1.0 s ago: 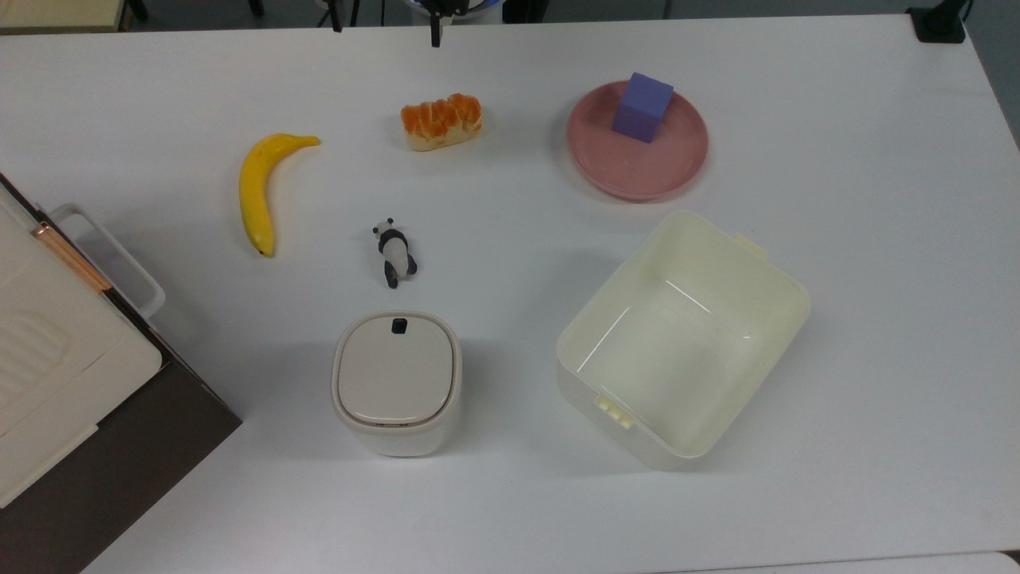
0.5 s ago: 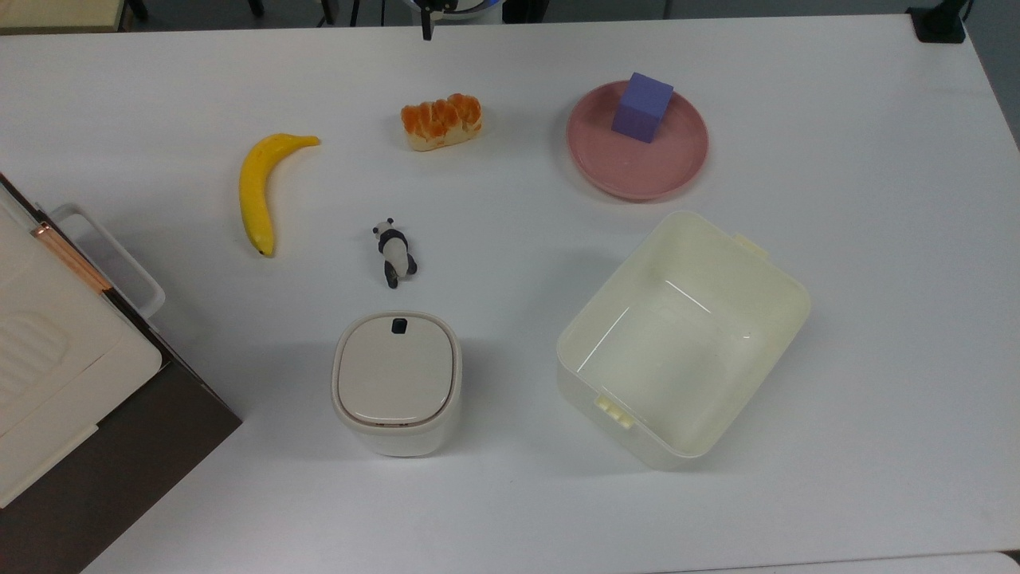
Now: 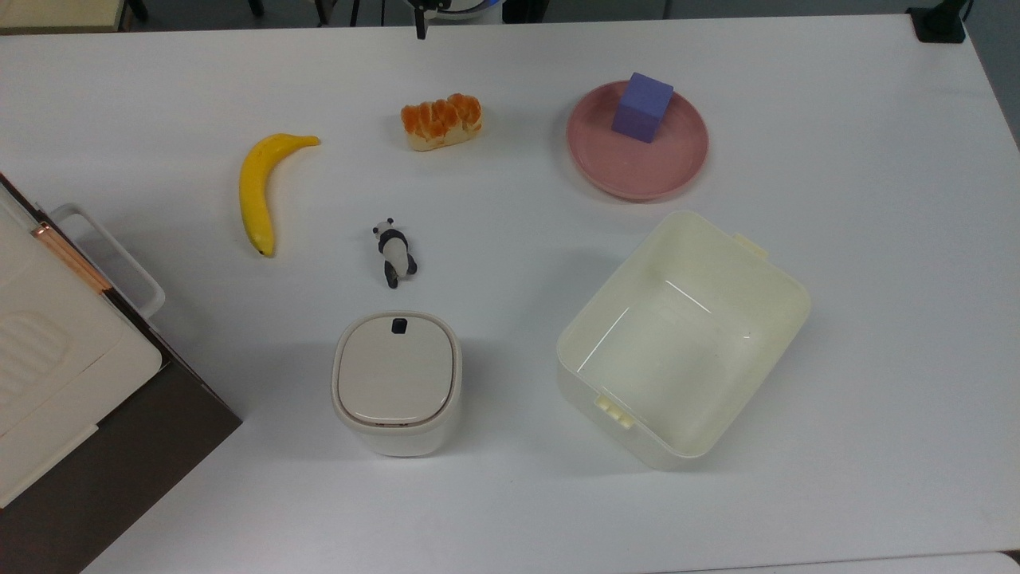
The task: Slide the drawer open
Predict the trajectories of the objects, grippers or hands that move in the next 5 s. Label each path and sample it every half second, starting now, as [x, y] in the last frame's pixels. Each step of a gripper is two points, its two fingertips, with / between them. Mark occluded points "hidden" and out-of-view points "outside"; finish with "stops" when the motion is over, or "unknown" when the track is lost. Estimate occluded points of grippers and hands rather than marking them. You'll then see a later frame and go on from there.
wooden drawer with white handle: [37, 309] [37, 309] [37, 309] [37, 309] [37, 309] [37, 309] [37, 309] [41, 306] [41, 306] [41, 306] [66, 287]
gripper: [330, 18]/[419, 31] [329, 31]/[419, 22] [320, 66]/[398, 29] [259, 152]/[334, 113] [189, 207]/[260, 175] [138, 225]/[210, 203] [108, 245]/[170, 230] [113, 245]/[135, 240] [116, 259]/[128, 256] [116, 259]/[128, 255] [140, 242]/[151, 239]

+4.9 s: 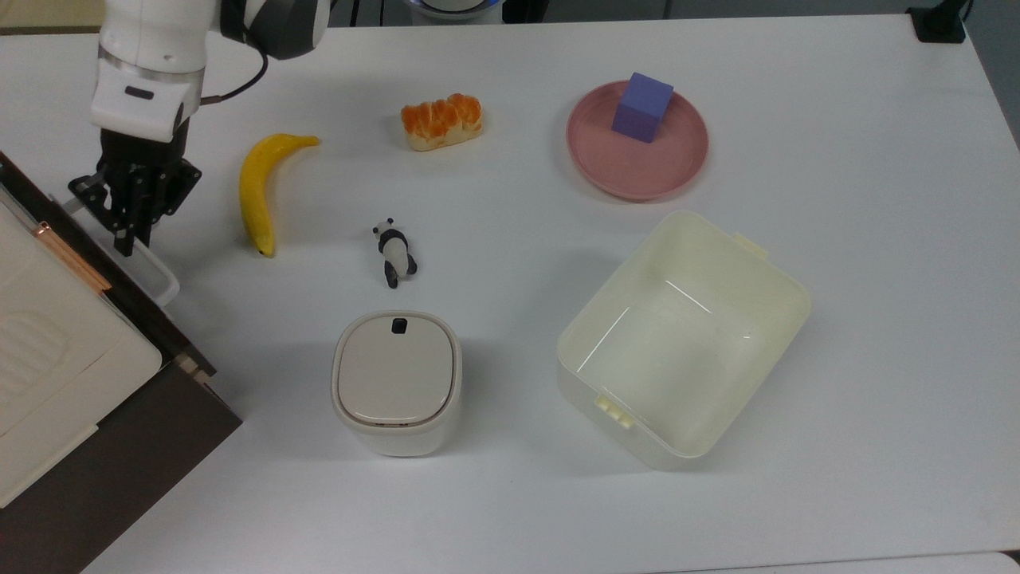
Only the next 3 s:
wooden drawer with white handle: [51, 298] [102, 260] [124, 245] stops
gripper: [127, 251]/[138, 247] [178, 212]/[189, 208] [204, 196]/[215, 192] [204, 203]/[260, 182] [270, 180]/[342, 159] [340, 115]/[425, 104] [358, 60]/[446, 68]

